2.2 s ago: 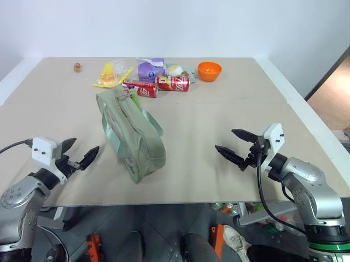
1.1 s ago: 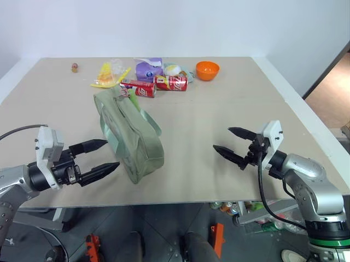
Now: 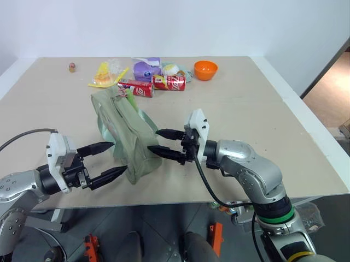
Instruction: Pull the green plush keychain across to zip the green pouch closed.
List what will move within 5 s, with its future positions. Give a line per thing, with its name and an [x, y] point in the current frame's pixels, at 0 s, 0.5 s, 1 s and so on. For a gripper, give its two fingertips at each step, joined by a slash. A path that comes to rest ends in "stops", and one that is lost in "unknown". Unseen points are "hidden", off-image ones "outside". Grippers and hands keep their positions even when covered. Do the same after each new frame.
green zippered pouch: [128, 134] [132, 137] [150, 130] [165, 125] [167, 125] [165, 124] [166, 126] [169, 127] stops
green plush keychain: [129, 100] [130, 102] [136, 99] [141, 97] [141, 97] [139, 97] [139, 99] [140, 104] stops
left gripper: [115, 144]/[128, 166] [116, 141]/[130, 163] [122, 136]/[135, 159] [129, 132]/[142, 156] [136, 132]/[146, 155] [140, 131]/[148, 155] [141, 132]/[150, 156] [141, 132]/[150, 157] [127, 114]/[139, 137] [118, 105]/[134, 125] [116, 103]/[132, 122]
right gripper: [155, 132]/[147, 147] [169, 135]/[161, 142] [193, 119]/[187, 125] [217, 98]/[209, 110] [222, 94]/[207, 116] [209, 114]/[196, 129] [211, 122]/[202, 127] [215, 118]/[208, 123] stops

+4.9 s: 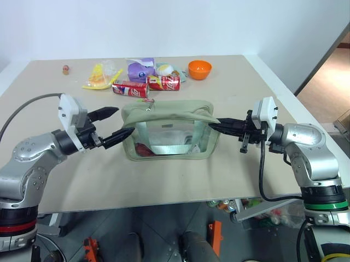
green plush keychain: [140, 106] [140, 106] [140, 106] [141, 114] [142, 118] [146, 100] [151, 87] [165, 104] [163, 107] [158, 105] [158, 105]
left gripper: [119, 109]/[135, 128] [102, 81]/[119, 97] [121, 81]/[133, 99] [133, 92]/[139, 111] [145, 102]/[143, 120] [143, 92]/[144, 102] [142, 86]/[144, 91] [156, 100]/[158, 107] [149, 100]/[150, 114] [132, 101]/[136, 120] [121, 114]/[130, 125]

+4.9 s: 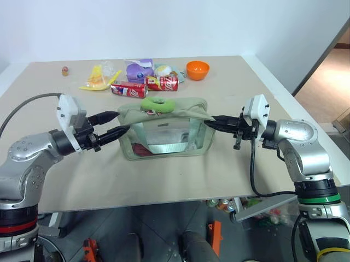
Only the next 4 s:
green zippered pouch: [166, 129] [167, 129] [171, 130] [176, 131] [176, 131] [179, 128] stops
green plush keychain: [158, 105] [159, 104] [164, 105] [168, 104] [168, 102] [190, 81] [236, 80] [232, 121] hidden
left gripper: [120, 113]/[131, 126] [125, 119]/[127, 121] [130, 120]/[132, 122] [135, 120]/[137, 122] [136, 120]/[138, 122] [138, 113]/[140, 115] [136, 108]/[138, 110] [138, 112]/[140, 115] [136, 112]/[138, 114]
right gripper: [211, 116]/[203, 122] [211, 117]/[204, 123] [191, 63]/[179, 100] [172, 90]/[164, 116] [170, 103]/[168, 108] [193, 84]/[191, 90] [236, 82]/[233, 86] [231, 120]/[229, 123] [217, 134]/[214, 136]

